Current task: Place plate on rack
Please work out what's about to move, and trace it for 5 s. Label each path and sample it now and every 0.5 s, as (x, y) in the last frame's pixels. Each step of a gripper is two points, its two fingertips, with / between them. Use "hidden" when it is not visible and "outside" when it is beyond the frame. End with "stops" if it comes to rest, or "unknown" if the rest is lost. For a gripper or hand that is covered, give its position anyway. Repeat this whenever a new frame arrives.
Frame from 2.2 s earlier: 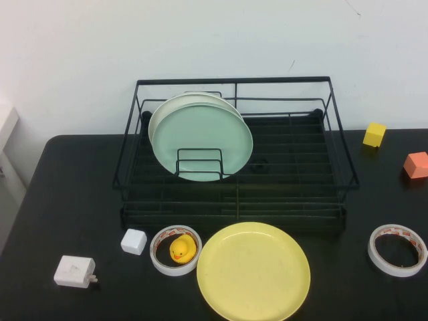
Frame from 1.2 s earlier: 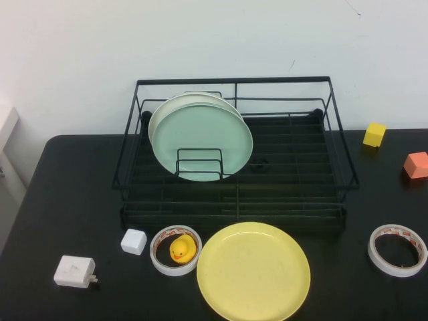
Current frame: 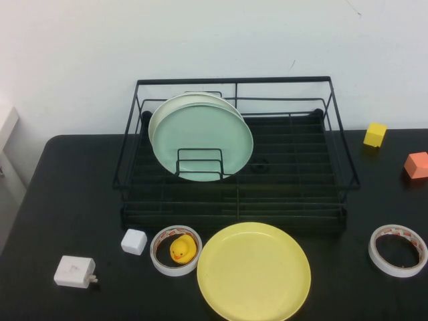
yellow plate: (253, 272) (253, 272) (253, 272) (253, 272) (253, 272) (253, 272) (247, 287) (213, 284) (172, 277) (146, 299) (130, 299)
robot's left gripper: outside outside outside outside/(0, 282) (0, 282)/(0, 282) (1, 284)/(1, 284) (1, 285)/(1, 285) (10, 289)/(18, 286) (54, 320)/(76, 298) outside outside
robot's right gripper: outside outside outside (331, 259)/(331, 259) (319, 282)/(320, 282) (297, 275)/(312, 275) (293, 281)/(297, 281) (273, 276)/(273, 276) (231, 248)/(232, 248) (201, 264)/(202, 263) (196, 250)/(196, 249)

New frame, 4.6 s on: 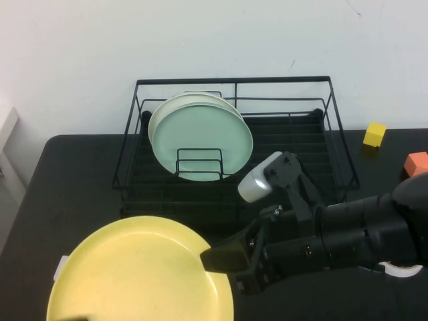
yellow plate: (140, 303) (128, 299) (108, 279) (71, 207) (105, 165) (140, 139) (175, 113) (203, 96) (207, 113) (207, 127) (205, 138)
robot's left gripper: outside outside (48, 315)/(55, 317) outside (39, 151)/(47, 155) (99, 68)/(105, 71) (140, 58)/(144, 63) (183, 66)/(185, 73) (187, 86)/(189, 92) (189, 103)/(190, 108) (171, 84)/(184, 107)
robot's right gripper: (203, 261)/(203, 260) (194, 246)/(195, 245) (166, 252)/(176, 220) (202, 153)/(202, 150) (388, 264)/(388, 264) outside outside outside outside stops

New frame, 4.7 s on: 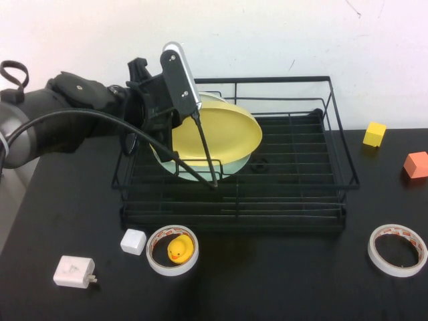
yellow plate: (207, 133) (204, 142) (201, 150) (200, 154) stops
robot's left gripper: (189, 106)/(191, 112) (168, 78)/(184, 104) outside outside (34, 199)/(35, 199) (98, 278)/(98, 278) (54, 257)/(54, 257) outside outside outside outside

